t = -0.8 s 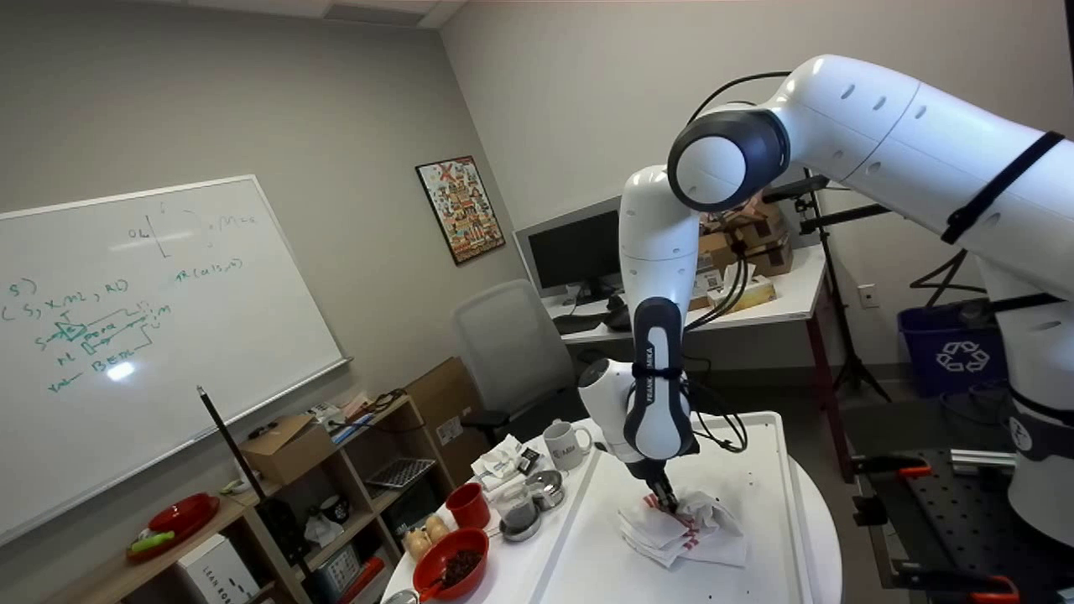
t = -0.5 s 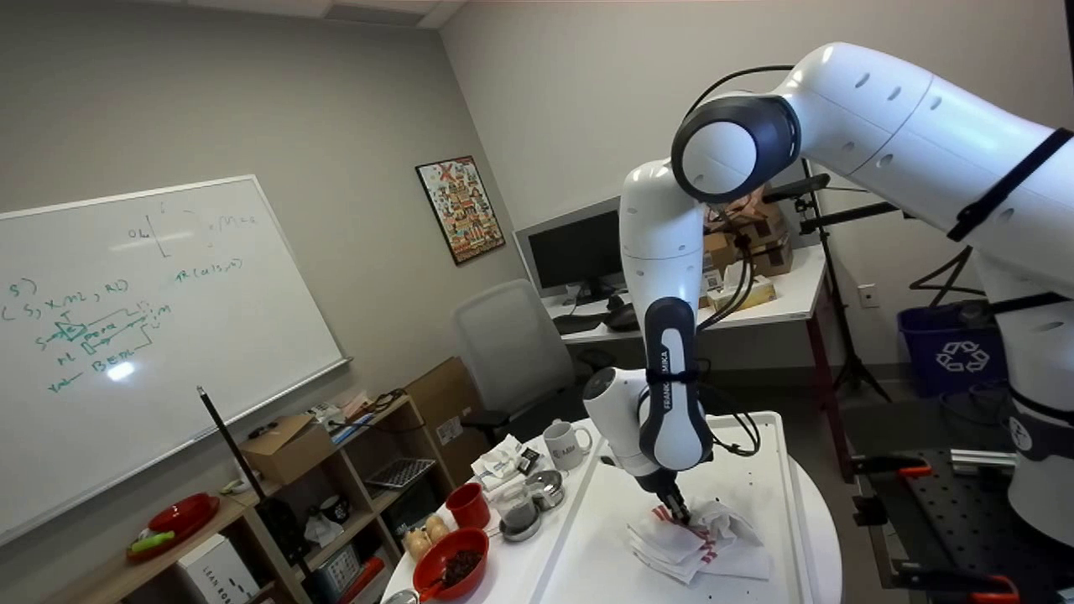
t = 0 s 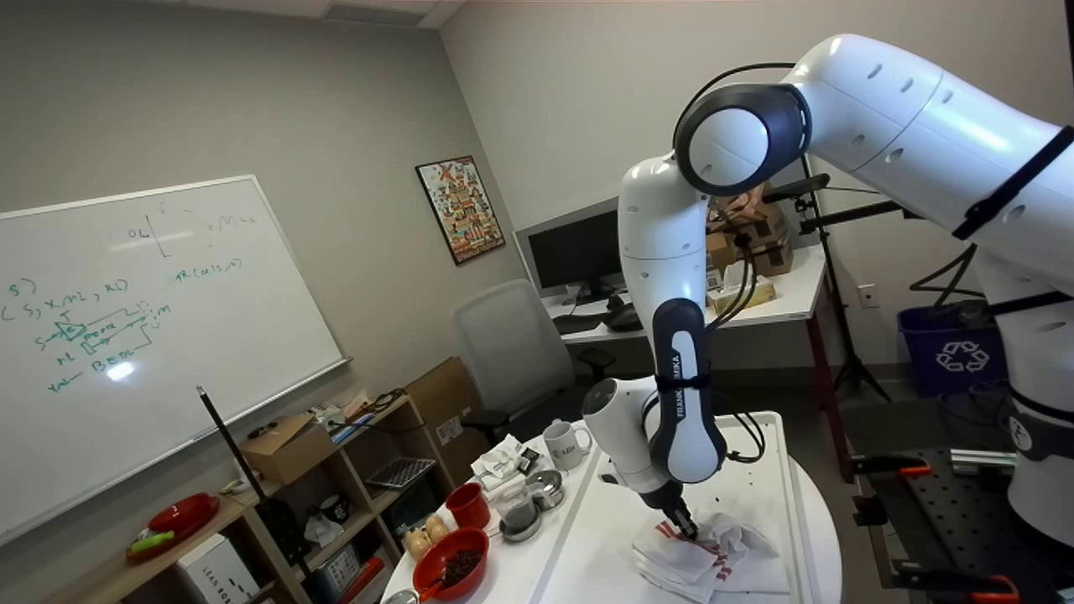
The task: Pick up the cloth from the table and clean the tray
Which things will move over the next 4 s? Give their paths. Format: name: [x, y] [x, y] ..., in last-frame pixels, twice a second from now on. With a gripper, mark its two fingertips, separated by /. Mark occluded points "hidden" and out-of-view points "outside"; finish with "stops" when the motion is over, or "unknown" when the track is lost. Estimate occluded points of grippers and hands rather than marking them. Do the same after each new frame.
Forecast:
white cloth with red print: [710, 559] [716, 573] [724, 584] [741, 591] [742, 591] [740, 589] stops
gripper: [692, 536]/[692, 537] [693, 554]/[694, 555] [696, 579]/[697, 580] [700, 602]/[701, 602] outside outside [688, 594]/outside [689, 575]/outside [703, 571]/outside

